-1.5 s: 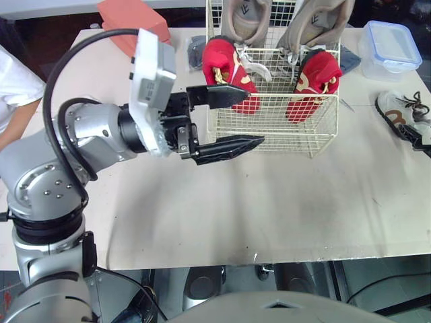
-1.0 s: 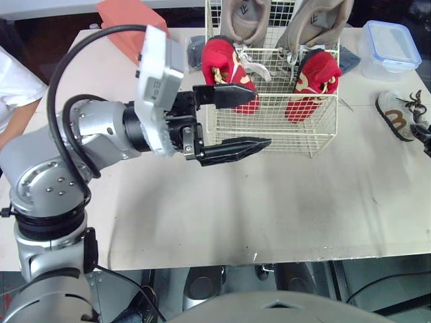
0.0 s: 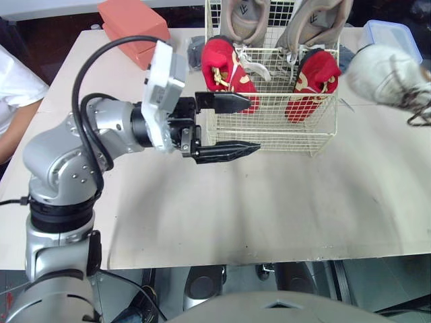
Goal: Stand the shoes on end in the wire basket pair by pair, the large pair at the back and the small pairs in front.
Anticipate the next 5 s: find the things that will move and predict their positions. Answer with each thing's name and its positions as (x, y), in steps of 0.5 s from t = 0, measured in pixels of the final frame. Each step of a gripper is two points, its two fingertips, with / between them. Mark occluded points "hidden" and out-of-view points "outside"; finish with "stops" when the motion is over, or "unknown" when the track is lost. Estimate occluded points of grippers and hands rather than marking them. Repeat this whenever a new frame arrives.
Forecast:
white and brown sneaker with dark laces: (397, 81) (346, 107) (295, 134) (272, 147) (268, 153) (263, 158) (276, 148) (289, 137) (296, 130) (296, 128) (323, 100)
left gripper: (253, 103)/(261, 145) (250, 118)/(260, 155) (247, 134)/(258, 165) (246, 142)/(254, 172) (245, 146)/(247, 178) (244, 149)/(240, 183) (254, 147)/(253, 173) (264, 144)/(267, 162) (271, 140)/(276, 157) (271, 132)/(279, 159) (262, 117)/(273, 150)
right gripper: outside outside (308, 142)/(310, 145) (304, 144)/(306, 146) (297, 148)/(299, 147) (290, 151)/(292, 149) (295, 156)/(303, 140) (300, 160)/(313, 132) (306, 156)/(320, 125) (312, 138)/(321, 122) (338, 104)/(345, 96)

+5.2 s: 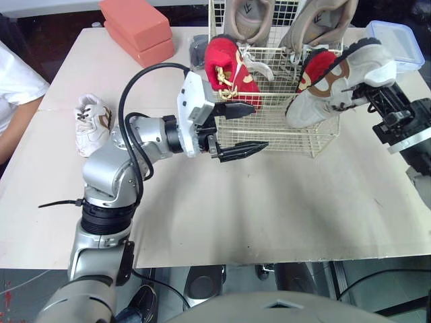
white and brown sneaker with dark laces: (341, 83) (332, 98) (322, 113) (321, 113) (320, 114) (320, 114) (321, 114) (320, 114) (318, 113) stops
white and brown sneaker with white laces: (93, 126) (93, 126) (93, 126) (93, 126) (93, 126) (93, 126) (93, 126) (90, 126) (86, 127) (83, 128) (83, 124)
left gripper: (257, 109)/(269, 143) (245, 106)/(261, 141) (233, 103)/(253, 138) (221, 103)/(241, 136) (210, 102)/(229, 135) (168, 99)/(189, 123) (81, 92)/(108, 96) (75, 102)/(88, 104) (78, 112)/(82, 114) (72, 117)/(76, 120) (68, 112)/(73, 115)
right gripper: (354, 86)/(362, 80) (341, 102)/(348, 96) (329, 118)/(335, 112) (333, 134)/(346, 122) (337, 150)/(358, 133) (325, 165)/(349, 140) (286, 178)/(308, 140) (276, 181)/(298, 142) (275, 182)/(297, 142) (274, 182)/(296, 143) (277, 178)/(300, 137)

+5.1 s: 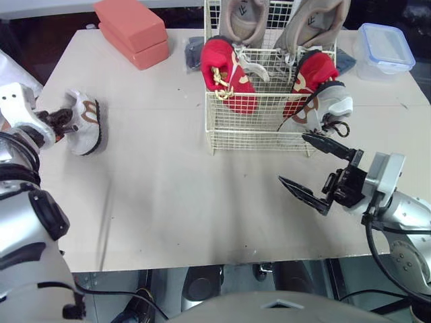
white and brown sneaker with dark laces: (317, 112) (319, 113) (320, 113) (320, 113) (322, 113) (323, 115) (324, 116) (325, 116) (325, 116) (323, 115) (321, 114)
white and brown sneaker with white laces: (83, 122) (94, 65) (150, 42) (205, 50) (227, 68) (233, 78) (235, 80) (245, 84) (256, 88) (260, 91) (260, 100)
left gripper: (68, 110)/(73, 112) (65, 49)/(70, 48) (119, 22)/(125, 20) (178, 37)/(187, 34) (202, 66)/(213, 64) (210, 79)/(222, 78) (213, 80)/(225, 80) (223, 81)/(233, 81) (232, 82)/(244, 83) (235, 80)/(257, 98) (231, 80)/(258, 110)
right gripper: (278, 176)/(302, 135) (281, 170)/(303, 129) (285, 165)/(308, 125) (290, 162)/(315, 124) (293, 159)/(320, 121) (293, 158)/(321, 120) (293, 157)/(321, 120) (275, 133)/(303, 103) (259, 115)/(283, 97) (263, 113)/(278, 105) (268, 120)/(279, 114)

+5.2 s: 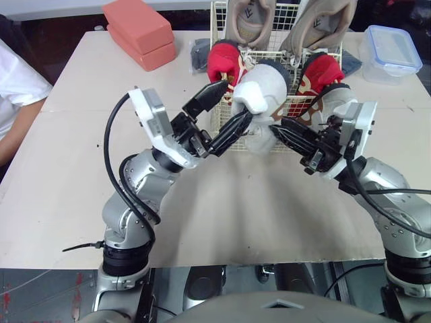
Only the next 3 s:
white and brown sneaker with white laces: (260, 104) (253, 113) (232, 84) (224, 89) (226, 101) (229, 111) (231, 116)
left gripper: (228, 81)/(253, 112) (232, 94)/(242, 104) (203, 70)/(212, 73) (196, 77)/(206, 80) (198, 95)/(214, 101) (200, 114)/(224, 122) (201, 124)/(230, 135)
right gripper: (269, 126)/(279, 118) (263, 134)/(275, 117) (288, 138)/(307, 109) (300, 144)/(322, 111) (302, 153)/(325, 118) (303, 162)/(327, 126) (304, 168)/(328, 130)

